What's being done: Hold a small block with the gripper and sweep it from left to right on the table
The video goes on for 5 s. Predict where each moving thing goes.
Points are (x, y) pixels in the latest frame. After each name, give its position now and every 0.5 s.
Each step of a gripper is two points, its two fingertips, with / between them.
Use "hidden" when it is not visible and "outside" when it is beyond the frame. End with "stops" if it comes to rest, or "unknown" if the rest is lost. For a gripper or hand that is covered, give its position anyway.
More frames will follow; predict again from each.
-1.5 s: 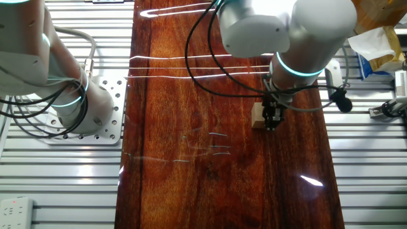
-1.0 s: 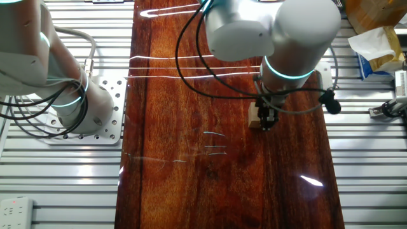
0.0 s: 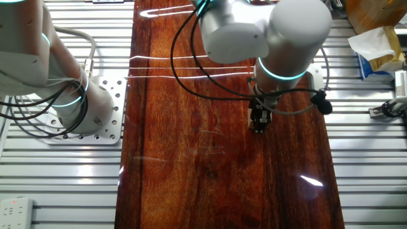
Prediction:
small wooden block: (258, 115) (258, 115) (258, 115) (258, 114) (258, 114) (256, 114) (253, 114) (250, 114) (248, 114) (242, 113) (240, 113)
gripper: (255, 111)/(256, 129) (253, 111)/(254, 129) (250, 111)/(250, 129) (249, 111)/(250, 128) (249, 111)/(250, 128) (248, 112)/(248, 128) (244, 112)/(245, 128) (242, 111)/(242, 128) (239, 111)/(239, 127) (233, 110)/(234, 126) (232, 110)/(233, 126)

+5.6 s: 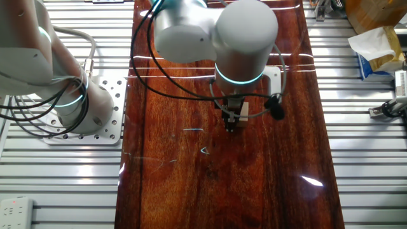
small wooden block: (237, 114) (236, 112) (235, 112) (235, 112) (235, 112) (234, 113) (233, 113) (233, 113) (230, 112) stops
gripper: (229, 109)/(229, 126) (228, 109)/(229, 125) (227, 110)/(228, 126) (228, 109)/(227, 126) (227, 110)/(228, 126) (227, 110)/(227, 126) (227, 110)/(227, 126) (226, 110)/(226, 126) (224, 109)/(224, 125) (220, 109)/(221, 124) (220, 108)/(220, 125)

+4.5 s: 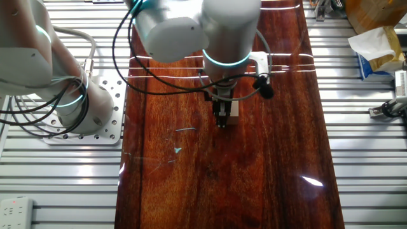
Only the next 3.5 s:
gripper: (220, 109)/(221, 124) (220, 108)/(220, 125) (223, 109)/(223, 125) (239, 104)/(241, 128) (265, 101)/(267, 126) (298, 93)/(301, 118) (304, 94)/(306, 110) (306, 99)/(307, 104)

